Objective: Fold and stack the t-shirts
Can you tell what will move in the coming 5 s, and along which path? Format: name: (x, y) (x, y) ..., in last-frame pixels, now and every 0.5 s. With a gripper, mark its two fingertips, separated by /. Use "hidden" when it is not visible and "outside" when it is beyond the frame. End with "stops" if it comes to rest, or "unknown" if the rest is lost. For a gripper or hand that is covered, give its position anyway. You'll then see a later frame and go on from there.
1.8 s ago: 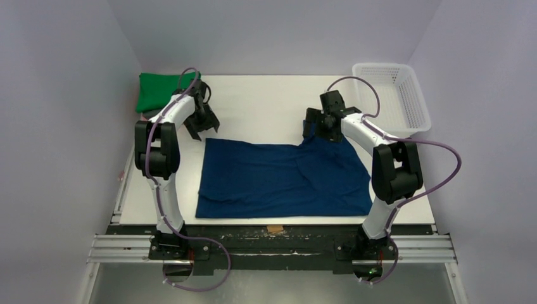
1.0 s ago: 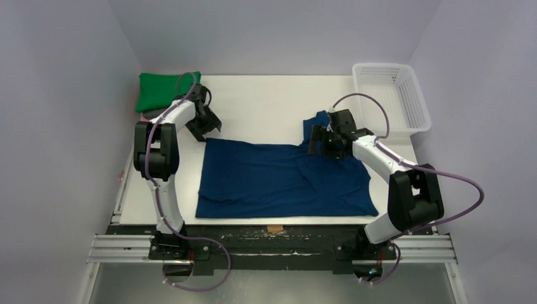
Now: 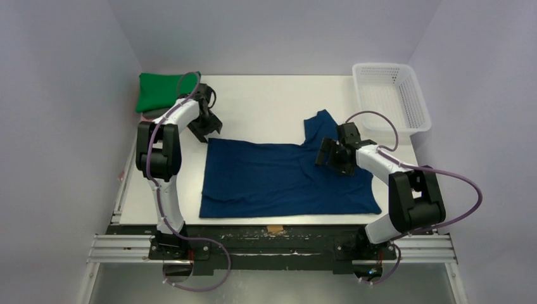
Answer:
navy blue printed t-shirt: (289, 175) (296, 175) (301, 175) (301, 175) (301, 175) (301, 175) (301, 176) (301, 180) (300, 186) stops
robot's left gripper: (208, 141)/(218, 134) (217, 141)/(226, 134) (224, 140)/(226, 139) (226, 142)/(226, 142) (224, 142)/(224, 142) (224, 142)/(224, 142) (223, 141)/(223, 141) (222, 151)/(222, 151) (217, 172)/(217, 172) (204, 189)/(220, 180) (223, 180)/(242, 172)
robot's right gripper: (318, 165)/(338, 172) (328, 164)/(348, 172) (329, 164)/(349, 172) (325, 121)/(344, 127) (320, 109)/(333, 112) (322, 116)/(330, 117) (334, 122)/(334, 122) (346, 137)/(346, 137) (359, 167)/(359, 167) (355, 188)/(366, 196) (338, 183)/(359, 196)

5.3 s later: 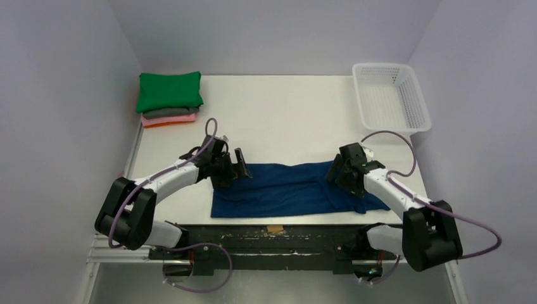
navy blue printed t-shirt: (297, 189) (275, 166) (272, 150) (273, 149) (273, 149) (273, 149) (273, 149) (273, 153) (273, 158) (271, 140) (271, 137)
robot's left gripper: (231, 185)/(251, 177) (233, 199)/(251, 190) (267, 199)/(287, 191) (261, 204)/(283, 200) (231, 216)/(252, 212) (245, 208)/(252, 207) (247, 211)/(250, 210) (249, 219)/(249, 219) (254, 216)/(254, 216) (252, 166)/(252, 166) (247, 141)/(247, 141)
robot's right gripper: (329, 181)/(350, 191) (295, 126)/(314, 133) (263, 93)/(278, 100) (266, 95)/(283, 101) (291, 154)/(310, 158) (301, 206)/(312, 208) (298, 213)/(301, 213) (303, 221)/(303, 221) (305, 223)/(305, 223) (293, 171)/(293, 171) (291, 141)/(291, 141)

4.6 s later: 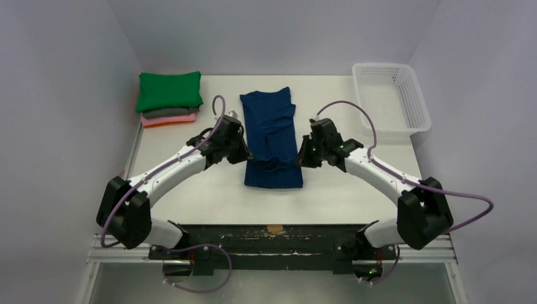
navy blue printed t-shirt: (271, 138) (271, 136) (271, 135) (271, 134) (271, 135) (270, 149) (266, 158) (263, 159) (262, 152) (261, 148) (262, 146)
robot's left gripper: (251, 156)/(251, 156) (247, 139)/(247, 139) (236, 136)/(255, 127) (233, 179)/(249, 174) (249, 175)/(252, 174) (250, 185)/(250, 185) (238, 197)/(238, 197) (237, 166)/(237, 166) (237, 134)/(237, 134) (237, 125)/(237, 125) (232, 123)/(244, 113)
robot's right gripper: (294, 163)/(294, 163) (291, 140)/(291, 140) (289, 127)/(302, 133) (297, 170)/(308, 174) (296, 175)/(301, 177) (298, 187)/(298, 187) (304, 198)/(304, 198) (295, 165)/(295, 165) (293, 132)/(293, 132) (289, 128)/(289, 128) (284, 115)/(299, 122)

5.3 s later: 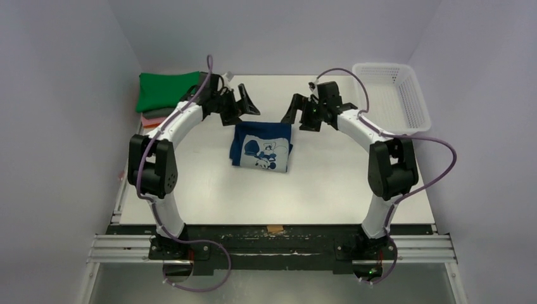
navy blue printed t-shirt: (262, 146) (261, 144) (261, 140) (262, 141) (262, 141) (268, 142) (250, 123) (227, 99) (206, 77) (194, 79) (183, 82)
robot's left gripper: (242, 122)/(258, 113) (246, 125)/(261, 116) (243, 126)/(258, 116) (229, 126)/(248, 117) (235, 144)/(250, 136) (252, 143)/(252, 143) (234, 116)/(235, 116) (211, 86)/(212, 86) (192, 67)/(192, 67) (179, 67)/(179, 67) (162, 75)/(162, 75)
robot's right gripper: (282, 122)/(298, 128) (269, 127)/(285, 131) (267, 122)/(283, 127) (286, 128)/(304, 130) (309, 164)/(329, 166) (313, 170)/(333, 171) (315, 170)/(335, 172) (316, 170)/(337, 172) (316, 171)/(338, 174) stops

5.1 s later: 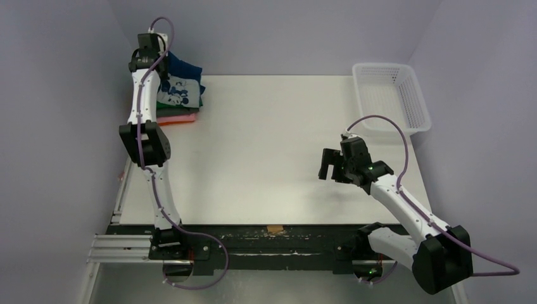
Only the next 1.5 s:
robot's left gripper: (159, 77)/(160, 78) (135, 75)/(158, 76) (143, 70)/(166, 62) (207, 153)/(230, 150)

